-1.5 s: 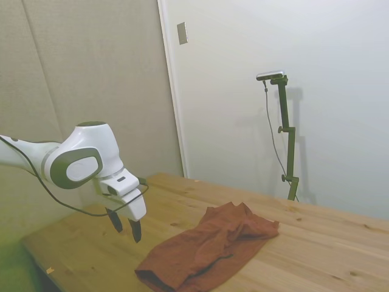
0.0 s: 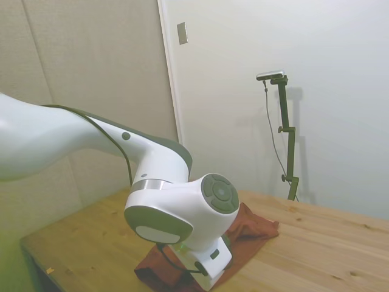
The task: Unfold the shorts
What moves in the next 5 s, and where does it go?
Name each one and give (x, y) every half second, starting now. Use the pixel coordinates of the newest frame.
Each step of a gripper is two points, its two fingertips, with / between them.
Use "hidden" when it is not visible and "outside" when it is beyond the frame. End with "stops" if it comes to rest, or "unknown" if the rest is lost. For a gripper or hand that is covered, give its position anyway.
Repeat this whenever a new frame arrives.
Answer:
rust-orange shorts: (205, 249) (205, 249) (205, 249) (204, 249) (199, 249) (194, 249) stops
gripper: (183, 278)/(163, 252) (177, 283)/(161, 259) (174, 278)/(164, 265) (167, 262)/(166, 261) (142, 236)/(142, 236) (123, 239)/(123, 239) (121, 234)/(119, 233) (160, 218)/(150, 215) (240, 238)/(223, 224) (244, 242)/(230, 224) (242, 244)/(231, 229)

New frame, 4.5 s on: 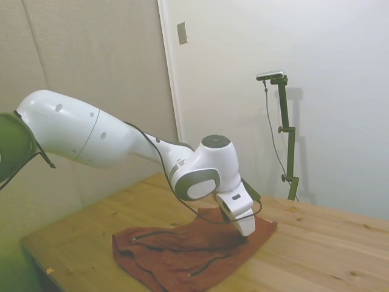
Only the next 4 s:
rust-orange shorts: (194, 249) (194, 249) (194, 249) (194, 248) (194, 246) (194, 241) stops
gripper: (244, 242)/(230, 224) (242, 244)/(231, 229) (238, 241)/(234, 235) (233, 230)/(232, 230) (213, 202)/(213, 202) (198, 188)/(198, 188) (180, 183)/(180, 183) (185, 182)/(181, 179) (187, 201)/(178, 197)

